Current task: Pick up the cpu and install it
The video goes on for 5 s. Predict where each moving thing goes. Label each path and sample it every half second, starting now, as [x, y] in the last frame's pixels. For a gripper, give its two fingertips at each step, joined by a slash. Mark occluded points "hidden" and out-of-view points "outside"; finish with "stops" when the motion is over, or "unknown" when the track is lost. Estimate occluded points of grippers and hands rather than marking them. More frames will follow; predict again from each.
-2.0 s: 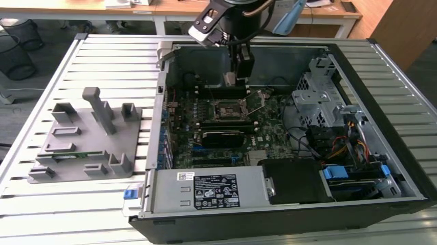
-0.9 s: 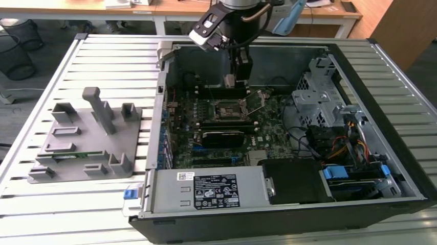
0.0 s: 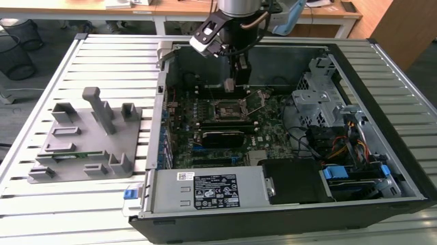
silver square CPU: [232, 85] [232, 87] [231, 88] [231, 90] [231, 91] [230, 92] [230, 94] [230, 95] [229, 97] stops
gripper: [238, 95]/[235, 83] [237, 97]/[234, 84] [237, 98]/[234, 86] [237, 99]/[234, 87] [236, 101]/[233, 89] [236, 102]/[233, 90] [236, 104]/[233, 92] [235, 105]/[233, 93] [235, 107]/[232, 95] stops

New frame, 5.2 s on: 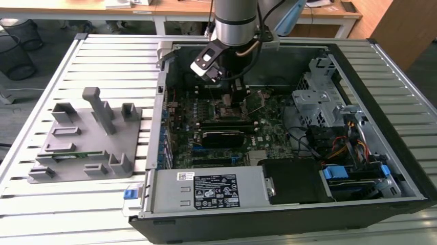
silver square CPU: [229, 99] [228, 101] [228, 102] [228, 102] [228, 103] [227, 104] [227, 105] stops
gripper: [234, 110]/[232, 98] [234, 110]/[232, 99] [234, 111]/[231, 100] [233, 112]/[231, 100] [233, 112]/[231, 101] [233, 114]/[231, 102] [232, 115]/[230, 103] stops

